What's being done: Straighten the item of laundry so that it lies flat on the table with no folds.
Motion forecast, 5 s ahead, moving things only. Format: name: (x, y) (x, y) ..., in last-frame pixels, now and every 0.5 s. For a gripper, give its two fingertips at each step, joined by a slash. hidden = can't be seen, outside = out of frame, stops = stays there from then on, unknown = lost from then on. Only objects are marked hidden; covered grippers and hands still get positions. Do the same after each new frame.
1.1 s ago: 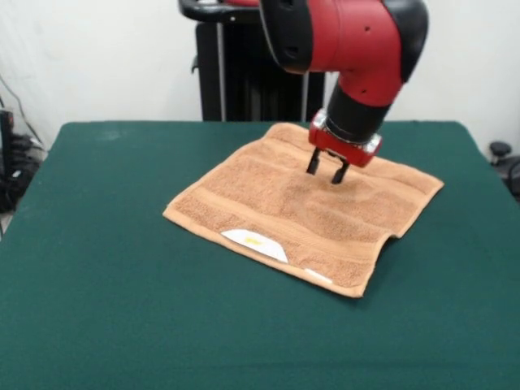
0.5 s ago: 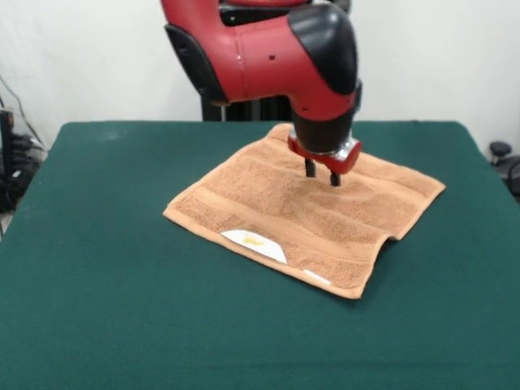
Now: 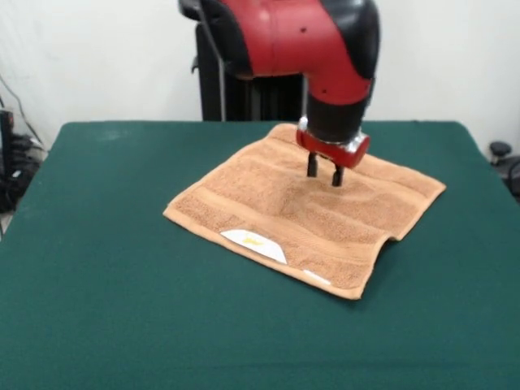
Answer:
orange towel: (310, 207) (320, 218) (330, 246) (336, 264) stops
gripper: (332, 187)/(316, 179) (341, 190)/(325, 182) (365, 226)/(346, 219) (386, 243)/(358, 234) (378, 204)/(353, 191) (381, 169)/(356, 155) (373, 201)/(349, 188) (337, 204)/(315, 190) (300, 199)/(281, 185) (287, 204)/(269, 191) (289, 203)/(271, 191)

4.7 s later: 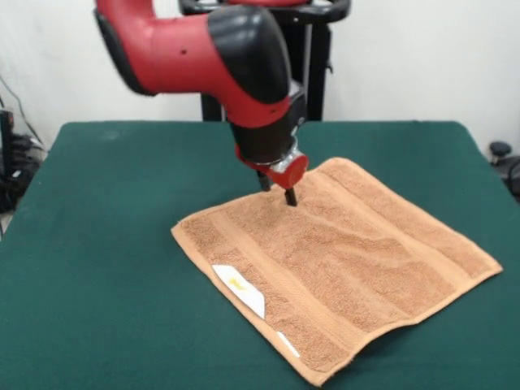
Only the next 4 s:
orange towel: (331, 263) (332, 262) (339, 255) (358, 231) (364, 219) (367, 211) stops
gripper: (288, 204)/(270, 192) (292, 202)/(274, 189) (301, 197)/(284, 184) (346, 171)/(328, 160) (378, 140)/(360, 131) (367, 127)/(346, 119) (338, 124)/(315, 113) (295, 145)/(269, 131) (252, 172)/(224, 157)

